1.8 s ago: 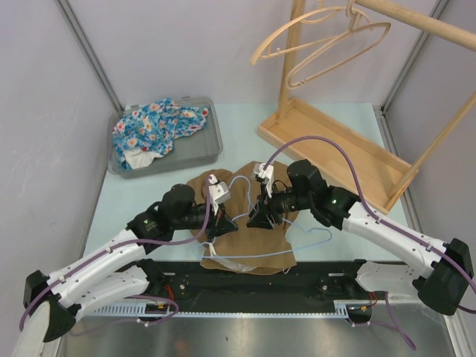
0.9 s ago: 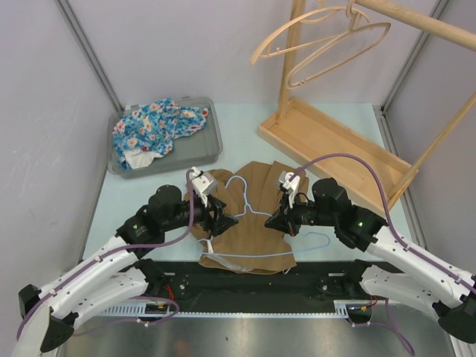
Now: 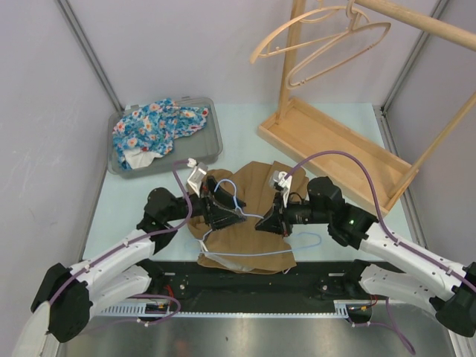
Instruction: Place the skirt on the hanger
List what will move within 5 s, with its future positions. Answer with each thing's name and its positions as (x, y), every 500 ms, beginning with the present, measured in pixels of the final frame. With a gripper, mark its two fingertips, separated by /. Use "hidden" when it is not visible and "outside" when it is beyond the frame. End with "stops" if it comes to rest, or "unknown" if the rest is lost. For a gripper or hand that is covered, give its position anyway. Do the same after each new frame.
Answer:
brown pleated skirt: (247, 218) (247, 218) (246, 217) (246, 216) (245, 214) (244, 212) (243, 210) (244, 202) (244, 194) stops
light blue wire hanger: (250, 228) (246, 225) (236, 208) (228, 187) (226, 173) (225, 172) (221, 174) (225, 181) (227, 173) (229, 172) (234, 176)
robot's left gripper: (246, 204)/(246, 216) (247, 210)/(247, 210) (242, 192)/(242, 192) (229, 161)/(229, 161) (230, 145)/(230, 145) (231, 144)/(231, 144) (225, 144)/(225, 144) (228, 155)/(228, 155) (238, 152)/(238, 152) (239, 149)/(239, 149) (243, 155)/(243, 155)
robot's right gripper: (255, 227)/(255, 227) (254, 225)/(254, 225) (268, 214)/(281, 201) (263, 240)/(277, 226) (261, 266)/(277, 248) (271, 265)/(282, 257) (281, 229)/(281, 229) (273, 187)/(273, 187) (266, 170)/(267, 170) (270, 166)/(280, 167) (279, 179)/(289, 179)

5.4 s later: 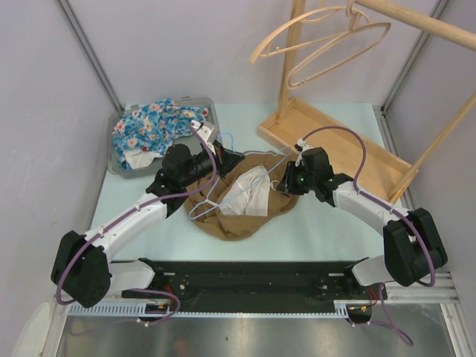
brown pleated skirt: (244, 194) (244, 194) (244, 194) (244, 194) (245, 194) (245, 194) (244, 195) (244, 194) (239, 184) (234, 188) (235, 210)
light blue wire hanger: (235, 176) (235, 176) (235, 179) (233, 186) (232, 191) (233, 190) (234, 185) (233, 177) (227, 156) (220, 151) (224, 177)
robot's left gripper: (244, 155)/(244, 155) (245, 156)/(245, 156) (245, 157)/(245, 157) (241, 165)/(241, 165) (242, 177)/(242, 177) (245, 175)/(245, 175) (248, 169)/(248, 169) (247, 163)/(247, 163) (238, 132)/(238, 132) (230, 132)/(230, 132) (234, 172)/(234, 172)
robot's right gripper: (277, 188)/(282, 189) (280, 186)/(284, 186) (284, 186)/(284, 186) (291, 178)/(291, 178) (291, 172)/(291, 172) (285, 174)/(285, 174) (276, 169)/(276, 169) (277, 158)/(289, 157) (286, 141)/(300, 133) (298, 128)/(312, 108) (238, 182)/(246, 156)

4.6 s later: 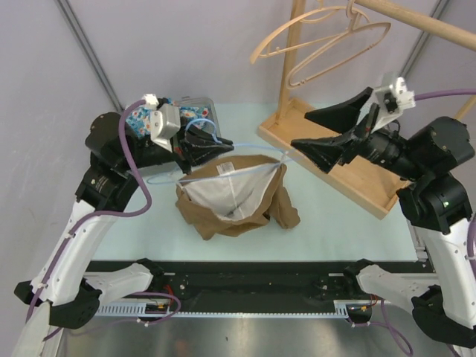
brown pleated skirt: (235, 196) (235, 213) (235, 214) (236, 214) (252, 208) (289, 190) (320, 179) (344, 171) (359, 168) (365, 172) (369, 172)
light blue wire hanger: (219, 157) (225, 181) (224, 185) (232, 184) (270, 172) (335, 154) (384, 123) (413, 97) (430, 96) (438, 105) (442, 109)
robot's left gripper: (233, 145)/(233, 145) (234, 174)/(234, 174) (235, 174)/(235, 174) (234, 173)/(235, 176) (202, 125)/(226, 146) (191, 114)/(219, 129) (193, 113)/(221, 128) (203, 115)/(229, 130) (209, 115)/(234, 130) (209, 114)/(235, 129) (205, 114)/(232, 126)
robot's right gripper: (290, 138)/(303, 113) (237, 182)/(243, 163) (237, 182)/(242, 170) (240, 185)/(240, 185) (277, 171)/(277, 171) (348, 151)/(348, 151) (386, 125)/(386, 125) (422, 91)/(422, 91) (440, 79)/(440, 79) (442, 94)/(444, 95) (435, 82)/(466, 99)

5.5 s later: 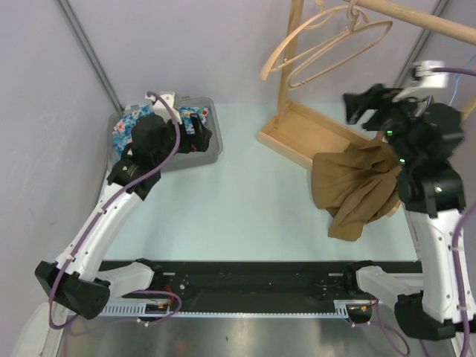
blue floral skirt: (155, 132) (155, 132) (156, 132) (163, 133) (169, 129) (176, 134) (184, 145) (195, 157) (197, 160) (212, 175) (233, 195)
robot's left gripper: (183, 131)/(210, 131) (146, 144)/(169, 132) (129, 151)/(147, 138) (142, 138)/(142, 138) (160, 109)/(160, 109) (160, 85)/(160, 85) (165, 88)/(165, 88) (186, 108)/(186, 108) (185, 110)/(185, 110) (181, 112)/(181, 112) (191, 147)/(191, 147)
robot's right gripper: (344, 93)/(370, 94) (282, 145)/(301, 143) (270, 151)/(288, 149) (269, 149)/(287, 147) (265, 151)/(282, 148) (248, 150)/(268, 141) (235, 164)/(255, 148) (215, 179)/(235, 162) (226, 187)/(240, 178) (242, 201)/(242, 201) (288, 150)/(288, 150)

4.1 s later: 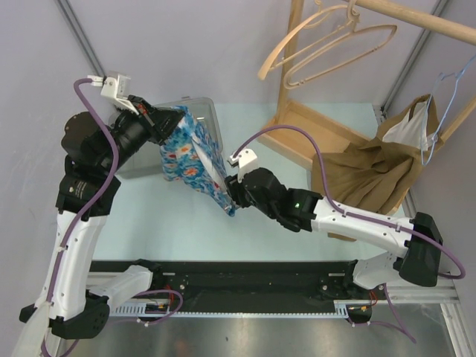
blue floral skirt: (196, 160) (217, 179) (237, 199) (251, 213) (251, 213) (250, 213) (260, 188) (265, 178) (267, 188) stops
robot's left gripper: (184, 110)/(184, 110) (181, 112)/(181, 112) (194, 155)/(194, 155) (200, 201)/(213, 200) (195, 209)/(207, 206) (194, 200)/(194, 200) (201, 176)/(201, 176) (205, 194)/(219, 198) (219, 203)/(231, 209) (248, 226)/(261, 238) (256, 230)/(270, 244)
robot's right gripper: (228, 191)/(241, 183) (245, 196)/(245, 196) (288, 148)/(288, 148) (274, 192)/(274, 192) (273, 191)/(273, 191) (273, 190)/(273, 190) (295, 155)/(295, 155) (283, 144)/(283, 144) (275, 159)/(275, 159) (276, 163)/(276, 163) (288, 176)/(288, 176)

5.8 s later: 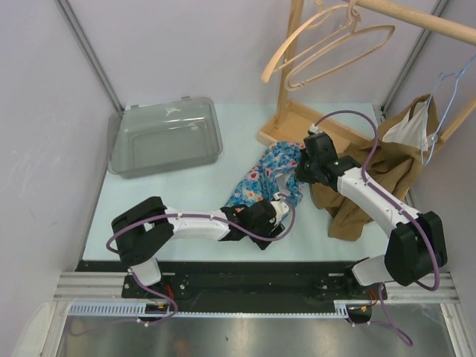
blue floral skirt: (269, 181) (270, 181) (283, 175) (298, 171) (303, 176) (307, 180) (295, 192) (269, 209) (262, 213) stops
robot's left gripper: (259, 228)/(271, 242) (263, 238)/(263, 238) (264, 232)/(264, 232) (274, 216)/(274, 216) (298, 223)/(298, 223) (323, 224)/(323, 224) (256, 254)/(256, 254) (227, 253)/(240, 261) (201, 230)/(224, 232) (195, 211)/(218, 209) (198, 192)/(221, 190)
robot's right gripper: (297, 176)/(297, 176) (299, 176)/(299, 176) (318, 153)/(318, 153) (335, 94)/(335, 94) (348, 88)/(348, 88) (342, 77)/(342, 77) (249, 151)/(249, 151) (221, 157)/(230, 155) (222, 145)/(239, 141) (253, 139)/(272, 135) (330, 66)/(356, 72)

